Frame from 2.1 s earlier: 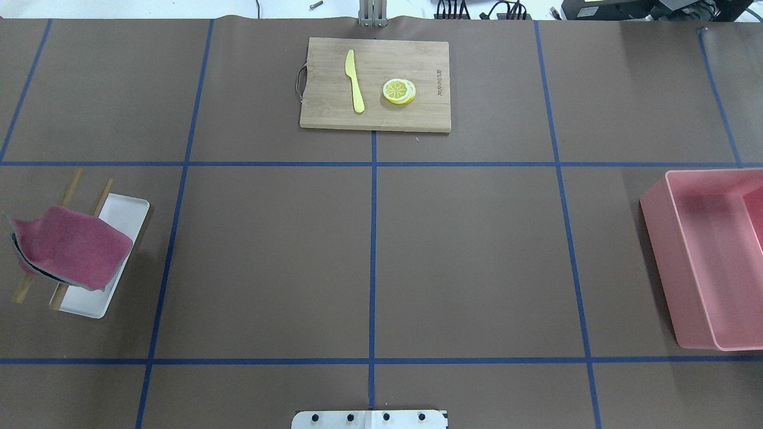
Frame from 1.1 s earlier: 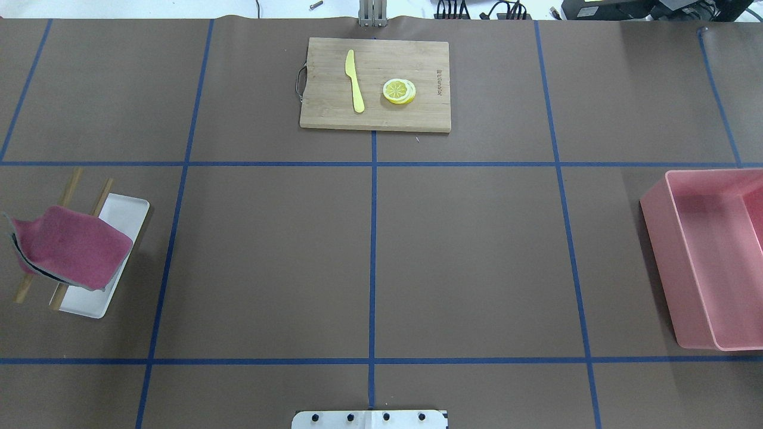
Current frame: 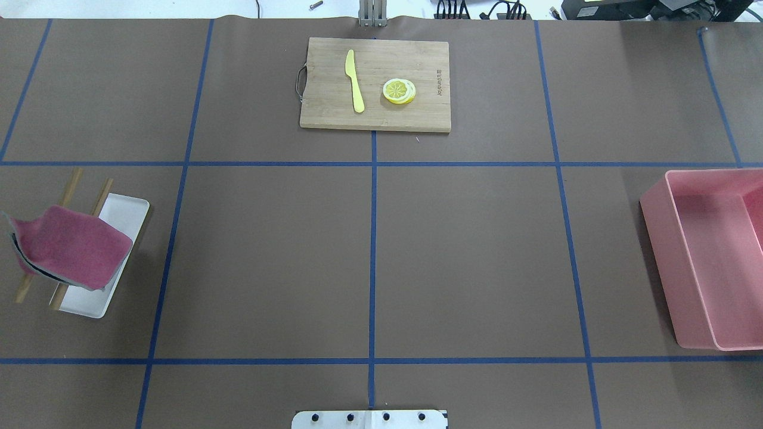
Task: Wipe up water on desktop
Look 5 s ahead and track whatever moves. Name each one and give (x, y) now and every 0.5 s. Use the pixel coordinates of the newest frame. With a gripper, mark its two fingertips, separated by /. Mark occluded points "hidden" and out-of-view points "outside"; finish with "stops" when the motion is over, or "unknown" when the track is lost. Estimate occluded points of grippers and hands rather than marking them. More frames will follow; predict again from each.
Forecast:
robot's left gripper: outside outside outside outside/(1, 200) (30, 205)/(57, 210) (59, 210)/(73, 213) (59, 212)/(65, 214) (54, 209)/(61, 211) (43, 204)/(59, 207) stops
robot's right gripper: outside outside outside (715, 172)/outside (695, 180)/(746, 181) stops

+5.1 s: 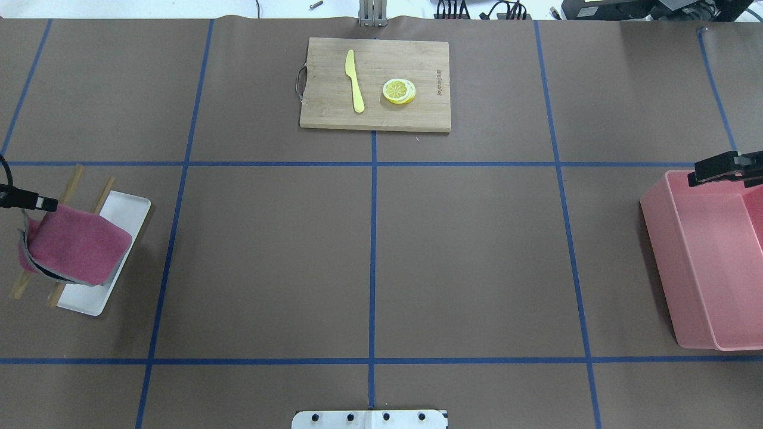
pink cloth with grey backing: (74, 245) (74, 245) (74, 245) (76, 235) (95, 203) (138, 152) (190, 117) (262, 136) (287, 160) (317, 180) (366, 183)
robot's left gripper: (44, 203)/(55, 205) (48, 205)/(55, 206) (50, 204)/(58, 205) (53, 202)/(54, 203) (66, 162)/(67, 162) (109, 101)/(110, 101) (167, 70)/(167, 69) (245, 98)/(245, 98) (288, 136)/(288, 135) (288, 154)/(295, 137) (211, 136)/(231, 99)
robot's right gripper: (691, 181)/(743, 181) (691, 181)/(743, 181) (691, 182)/(742, 182) (689, 180)/(740, 180) (642, 162)/(692, 157) (510, 157)/(556, 139) (391, 198)/(438, 173) (321, 206)/(368, 181) (308, 199)/(349, 179) (329, 190)/(337, 186) (361, 185)/(363, 184)

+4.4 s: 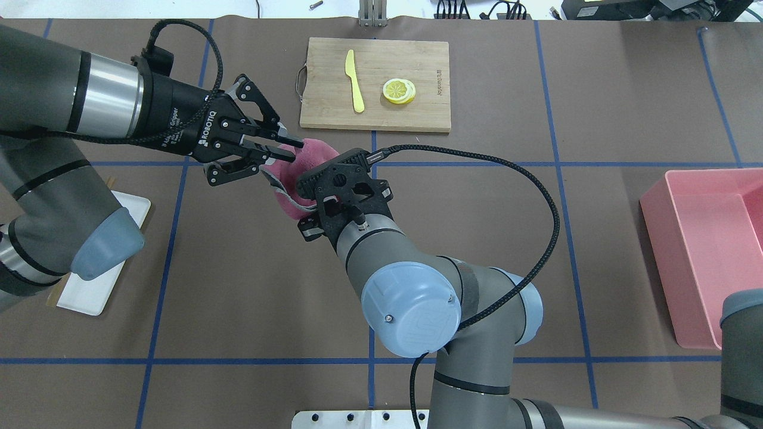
pink cloth with grey backing: (306, 179) (356, 183) (405, 186) (468, 193) (514, 214) (500, 225) (448, 230) (396, 234) (414, 238) (539, 246) (517, 245)
robot's left gripper: (291, 150)/(294, 143) (240, 143)/(256, 109) (96, 126)/(126, 93) outside outside outside outside outside outside outside outside
robot's right gripper: (323, 191)/(337, 184) (352, 186)/(354, 185) (409, 187)/(411, 186) (486, 200)/(488, 199) (548, 229)/(551, 228) (570, 236)/(572, 236) (527, 233)/(529, 233) (405, 237)/(407, 237) (408, 249)/(410, 250) (558, 262)/(560, 262) (552, 261)/(554, 261)

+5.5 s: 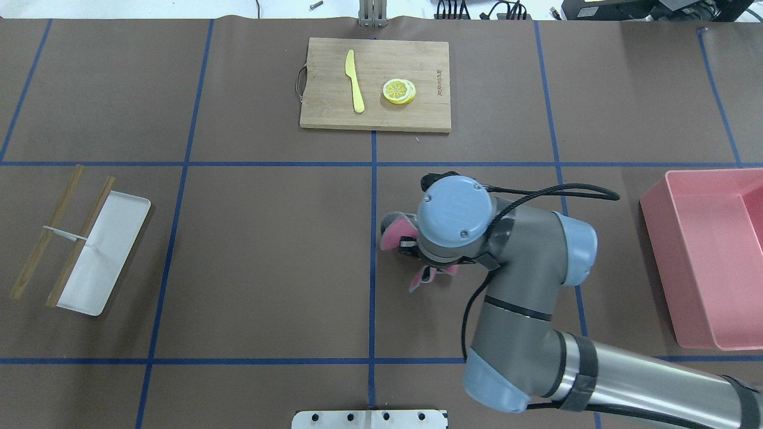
pink cloth with grey backing: (418, 247) (433, 196) (609, 202) (747, 230) (749, 260) (734, 284) stops
robot's right gripper: (411, 255)/(413, 256) (434, 212)/(437, 213) (614, 196)/(616, 196) outside outside outside outside outside outside outside outside

